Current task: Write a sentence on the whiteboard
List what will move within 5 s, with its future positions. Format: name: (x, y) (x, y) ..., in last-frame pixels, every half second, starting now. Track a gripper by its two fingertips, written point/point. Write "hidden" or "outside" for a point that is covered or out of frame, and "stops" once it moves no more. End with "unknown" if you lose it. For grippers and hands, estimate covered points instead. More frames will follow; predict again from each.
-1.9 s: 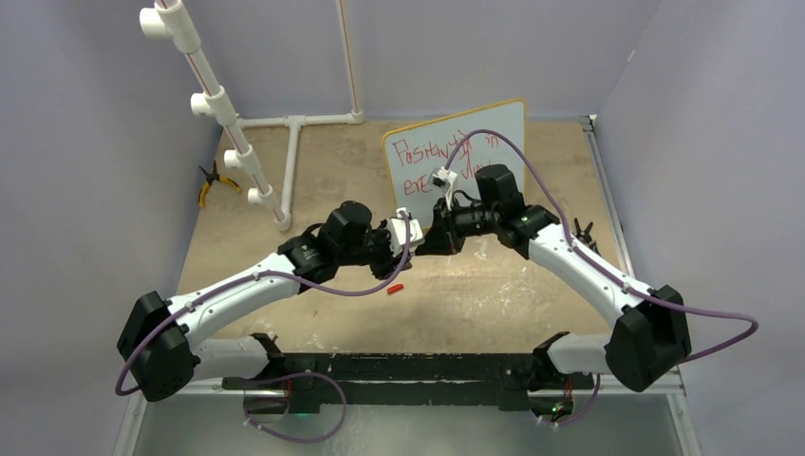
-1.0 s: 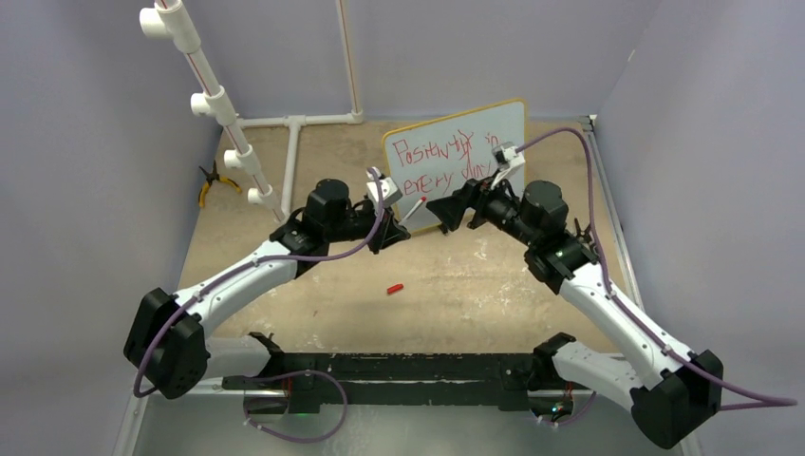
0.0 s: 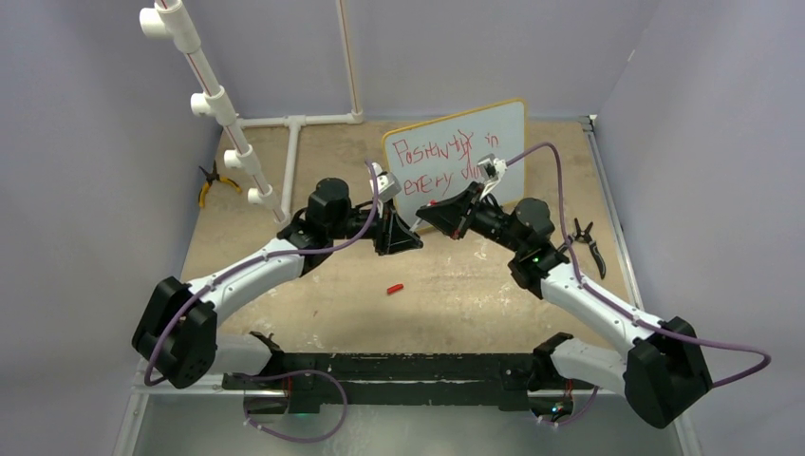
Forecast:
red marker cap: (395, 288) (395, 288) hidden (382, 270) (382, 270) (382, 270) (382, 270) (382, 270) hidden hidden hidden
white marker pen: (418, 220) (431, 219) (446, 219) (455, 218) stops
robot's left gripper: (420, 238)/(422, 242) (404, 258)/(413, 268) (395, 289)/(401, 298) (392, 279)/(399, 288) (370, 236)/(383, 246) (368, 256)/(384, 259) (374, 257)/(390, 260) (386, 255)/(401, 259) (383, 267)/(397, 272) (383, 280)/(396, 286) (380, 285)/(393, 291)
robot's right gripper: (418, 209)/(418, 209) (436, 204)/(436, 204) (456, 203)/(456, 203) (459, 204)/(460, 204) (463, 205)/(463, 205) stops

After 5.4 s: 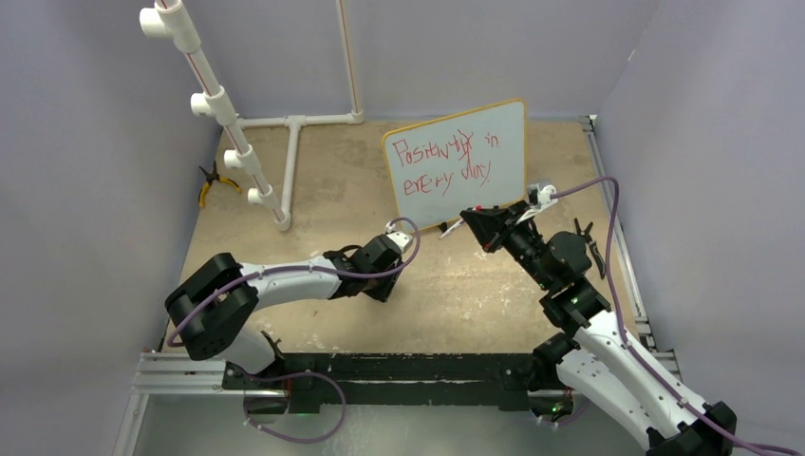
white marker pen: (460, 222) (460, 223) (439, 243) (434, 248) (431, 251) (431, 248) (429, 250) (428, 252) (426, 253) stops
robot's left gripper: (380, 286)/(389, 291) (384, 287)/(386, 288) (403, 282)/(404, 283) (407, 281)/(408, 283) (407, 281)/(408, 283) (407, 282)/(408, 284) (407, 282)/(408, 284) (407, 283)/(408, 284) (407, 282)/(408, 283) (410, 280)/(411, 281) (410, 278)/(416, 284)
robot's right gripper: (465, 209)/(465, 209) (465, 210)/(465, 210) (444, 228)/(444, 228) (437, 234)/(437, 234) (438, 233)/(438, 233) (437, 230)/(437, 230) (434, 234)/(434, 234) (432, 236)/(432, 236) (427, 239)/(427, 239) (426, 242)/(427, 242) (427, 247)/(427, 247)

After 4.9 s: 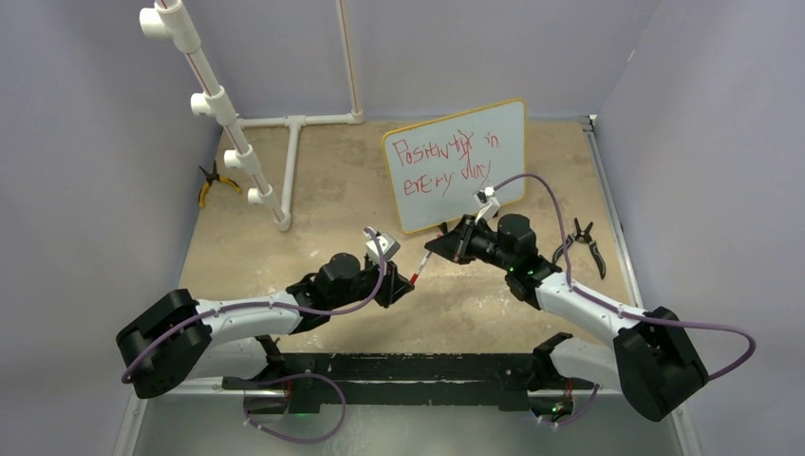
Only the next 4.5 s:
red marker cap: (413, 280) (414, 287) (414, 288) (414, 288) (415, 289) (413, 292) (410, 291) (407, 292) (408, 297) (414, 299)
white marker pen: (426, 257) (428, 265) (428, 266) (428, 266) (427, 267) (426, 269) (422, 268) (419, 268) (421, 275) (431, 276)
robot's left gripper: (410, 280)/(414, 284) (405, 279)/(421, 295) (409, 290)/(420, 301) (418, 294)/(419, 296) (419, 296)/(421, 298) (417, 298)/(419, 299) (413, 297)/(414, 299) (410, 296)/(412, 297) (399, 271)/(408, 280) (368, 244)/(390, 250)
robot's right gripper: (426, 245)/(427, 245) (428, 252)/(428, 252) (428, 251)/(428, 251) (428, 252)/(428, 252) (427, 255)/(427, 255) (425, 258)/(425, 258) (420, 260)/(420, 260) (415, 259)/(415, 259) (420, 260)/(420, 260) (424, 258)/(447, 262)

